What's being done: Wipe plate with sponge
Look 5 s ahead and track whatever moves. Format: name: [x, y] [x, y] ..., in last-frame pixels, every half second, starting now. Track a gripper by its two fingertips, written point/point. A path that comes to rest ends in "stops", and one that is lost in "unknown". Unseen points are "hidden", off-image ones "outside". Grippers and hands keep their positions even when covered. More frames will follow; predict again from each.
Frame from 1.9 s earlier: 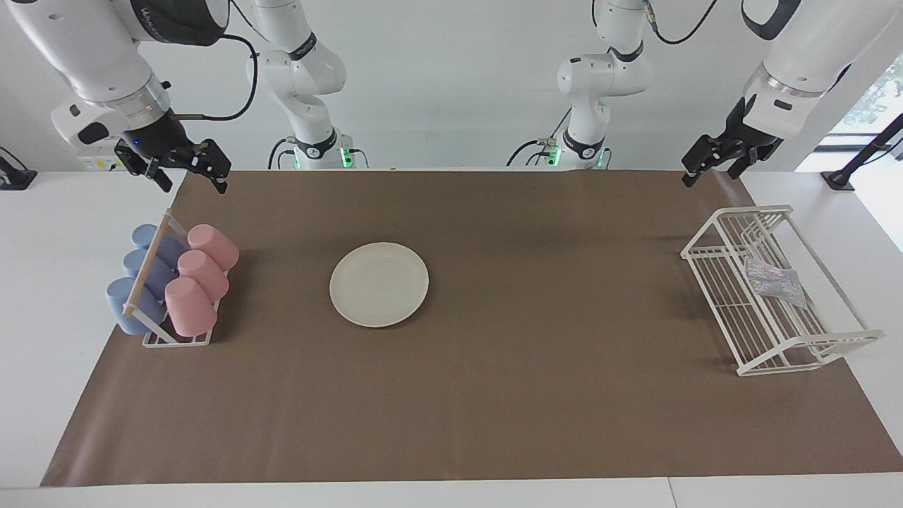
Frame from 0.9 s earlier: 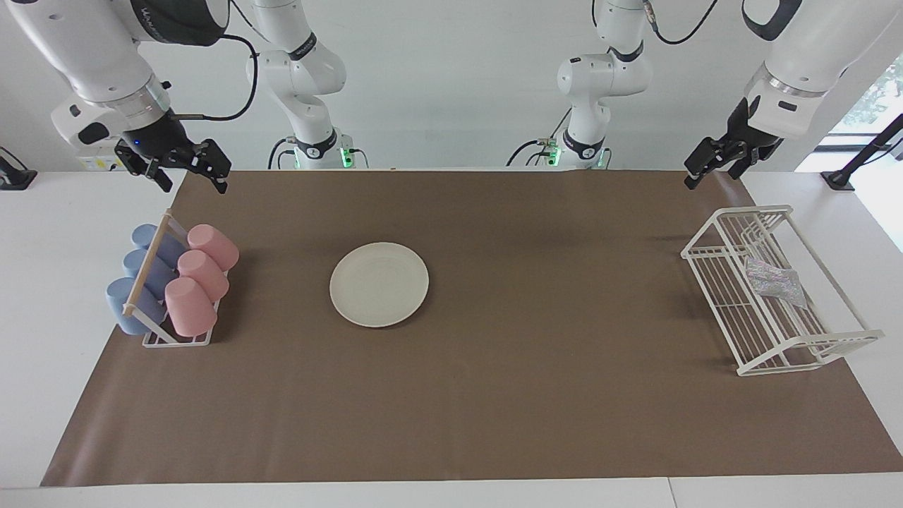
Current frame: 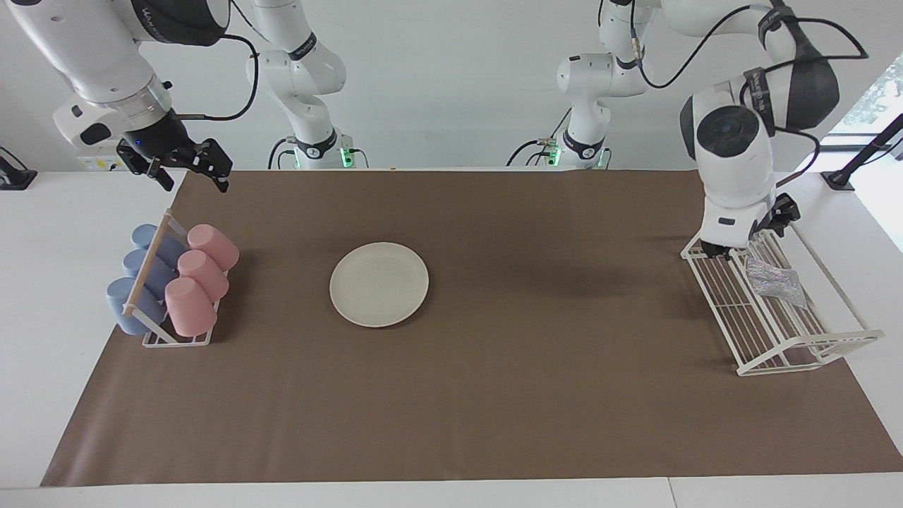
silver mesh sponge: [775, 282] [775, 282] [775, 282] [776, 284] [777, 286] [787, 288] [805, 282] [739, 263] [657, 238] [596, 222] [554, 219]
robot's left gripper: [729, 254]/[778, 232] [733, 289]/[781, 268] [734, 290]/[780, 270] [743, 286]/[769, 275] [756, 281]/[758, 280] [762, 281]/[764, 280] [785, 272]/[787, 271] [726, 246]/[728, 245] [665, 226]/[666, 226] [609, 213]/[609, 213] [564, 212]/[564, 213]
robot's right gripper: [173, 188]/[224, 189] [229, 175]/[260, 201] [328, 167]/[333, 201] [347, 167]/[335, 203] [334, 186]/[328, 220] [353, 200]/[359, 236] [433, 186]/[441, 222] [431, 204]/[427, 241] [453, 196]/[451, 232] stops

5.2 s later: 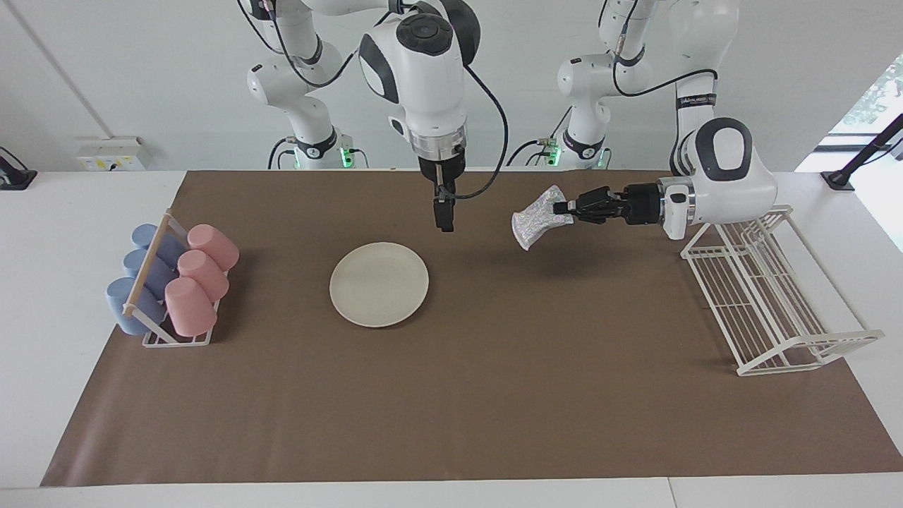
silver mesh sponge: [540, 217] [513, 212] [485, 210] [484, 210] [484, 210] [483, 210] [483, 209] [484, 206] [483, 202] [470, 211] [407, 257]
robot's left gripper: [557, 209]/[557, 210] [532, 204]/[532, 205] [504, 202]/[504, 203] [502, 202]/[501, 203] [503, 202]/[503, 203] [503, 202]/[503, 203] [504, 201]/[504, 202] [505, 201]/[504, 202] [503, 199]/[503, 200] [513, 190]/[509, 204] [543, 187]/[545, 206]
robot's right gripper: [450, 194]/[448, 230] [450, 194]/[448, 230] [454, 192]/[454, 227] [458, 189]/[460, 224] [452, 191]/[462, 224] [462, 199]/[474, 230] [466, 198]/[479, 229] [470, 203]/[477, 223] [473, 212]/[475, 218] [464, 217]/[465, 222] [401, 261]/[401, 266]

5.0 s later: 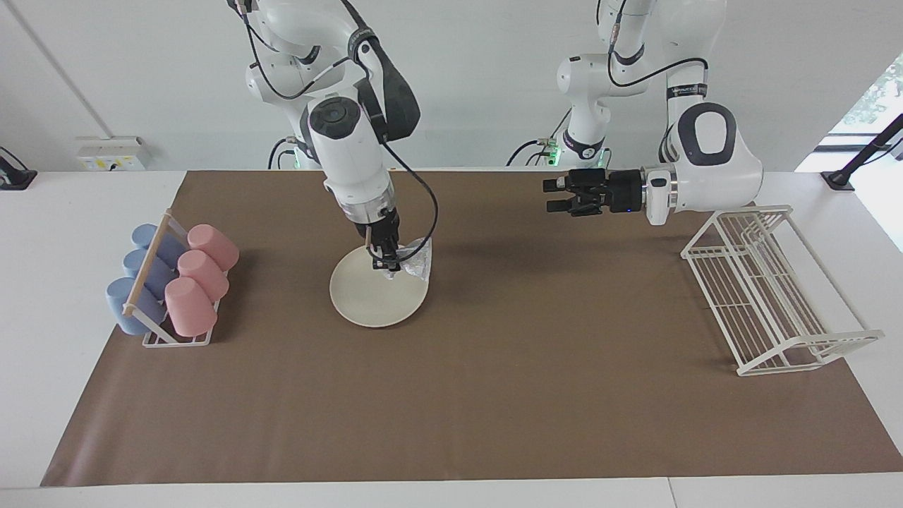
silver mesh sponge: [404, 260] [369, 278] [361, 275] [363, 286] [376, 288] [389, 285] [394, 285] [371, 294] [368, 294] [395, 287] [420, 284]
robot's left gripper: [545, 187]/[547, 206] [567, 170]/[584, 188] [604, 175]/[636, 185] [639, 186]/[681, 186] [656, 173]/[702, 171] [662, 155]/[709, 152] [656, 160]/[701, 159] [658, 176]/[703, 174] [665, 167]/[710, 165] [669, 169]/[713, 165] [672, 172]/[716, 168]
robot's right gripper: [398, 264]/[398, 268] [363, 283]/[362, 287] [354, 282]/[353, 285] [357, 291]/[356, 295] [367, 293]/[366, 297] [394, 289]/[393, 292] [393, 291]/[392, 295] [364, 301]/[362, 304] [356, 302]/[355, 305] [389, 295]/[388, 298] [415, 289]/[415, 293]

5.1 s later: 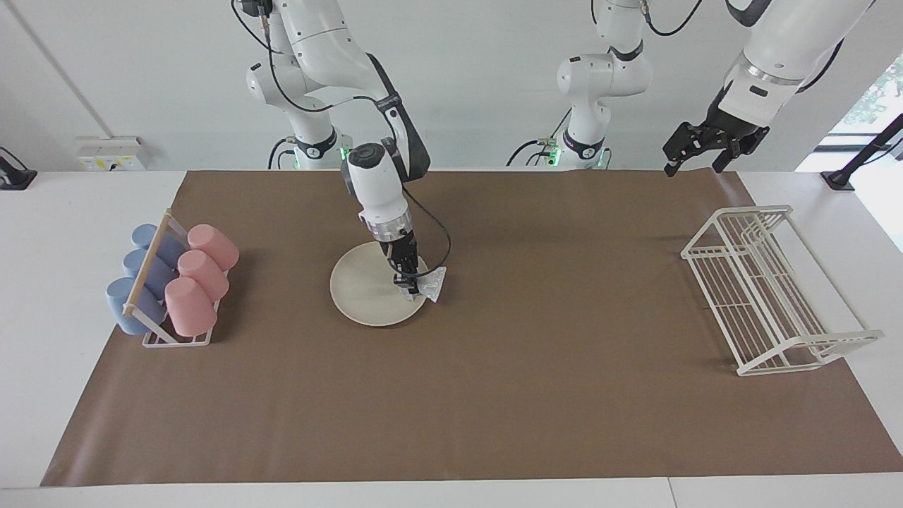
silver mesh sponge: [425, 284] [411, 271] [415, 243] [430, 217] [443, 207] [442, 212] [447, 223] [447, 223] [447, 223] [448, 223] [461, 223]
robot's left gripper: [672, 172]/[716, 168] [672, 173]/[716, 169] [651, 172]/[689, 175] [620, 180]/[642, 190] [583, 182]/[595, 199] [527, 191]/[533, 215] [482, 193]/[489, 217] [466, 197]/[475, 222] [459, 210]/[463, 218] [460, 212]/[461, 214] [468, 214]/[469, 215]
robot's right gripper: [418, 288]/[417, 291] [403, 276]/[402, 281] [404, 237]/[404, 242] [419, 223]/[419, 228] [428, 213]/[429, 218] [432, 217]/[432, 222] [437, 230]/[437, 234] [437, 230]/[437, 234] [437, 230]/[437, 234] [437, 230]/[437, 235] [413, 205]/[415, 236]

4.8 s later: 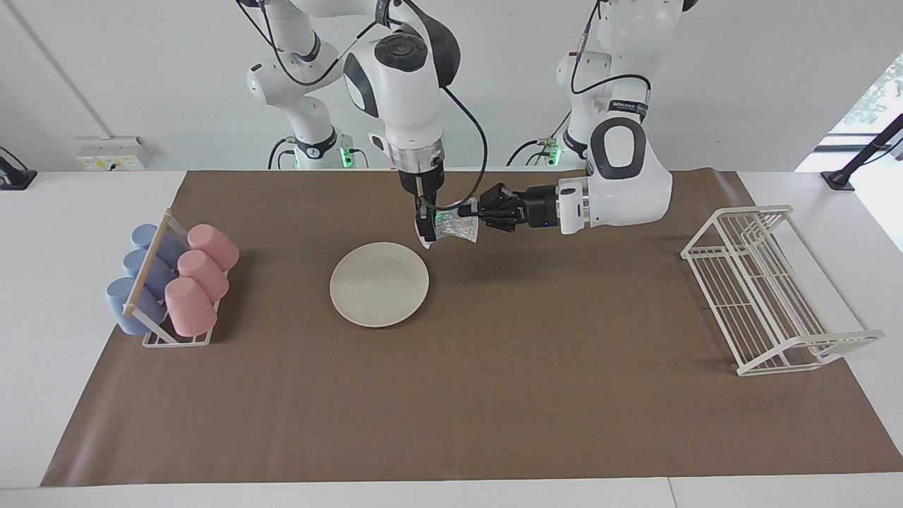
silver mesh sponge: [450, 223] [485, 224] [540, 226] [598, 233] [675, 233] [757, 237] [798, 254] [786, 272] [772, 278] stops
robot's left gripper: [462, 211]/[463, 213] [500, 212]/[501, 214] [549, 211]/[551, 212] [601, 217]/[604, 217] [671, 214]/[674, 214] [746, 223]/[750, 222] [780, 246]/[782, 245] [769, 262]/[772, 261] [752, 270]/[762, 267] [729, 275]/[774, 261] [711, 277]/[759, 258]
robot's right gripper: [430, 218]/[430, 240] [356, 181]/[361, 218] [230, 161]/[245, 196] [187, 170]/[225, 185] [197, 175]/[242, 180] [198, 183]/[246, 182] [193, 193]/[244, 187] [172, 190]/[224, 185] [176, 185]/[228, 177] [168, 183]/[219, 176] [165, 184]/[217, 183]

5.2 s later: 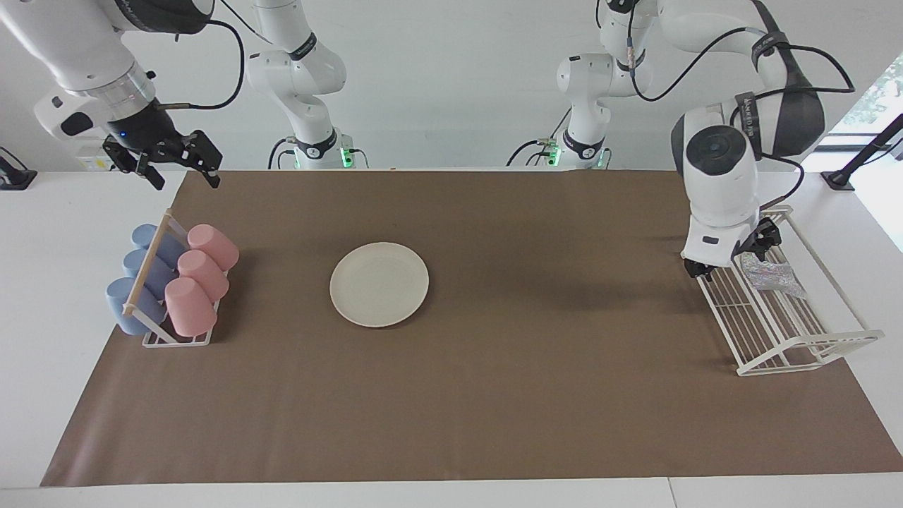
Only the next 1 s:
robot's left gripper: [711, 276]/[759, 257] [725, 240]/[767, 224] [691, 187]/[734, 178]

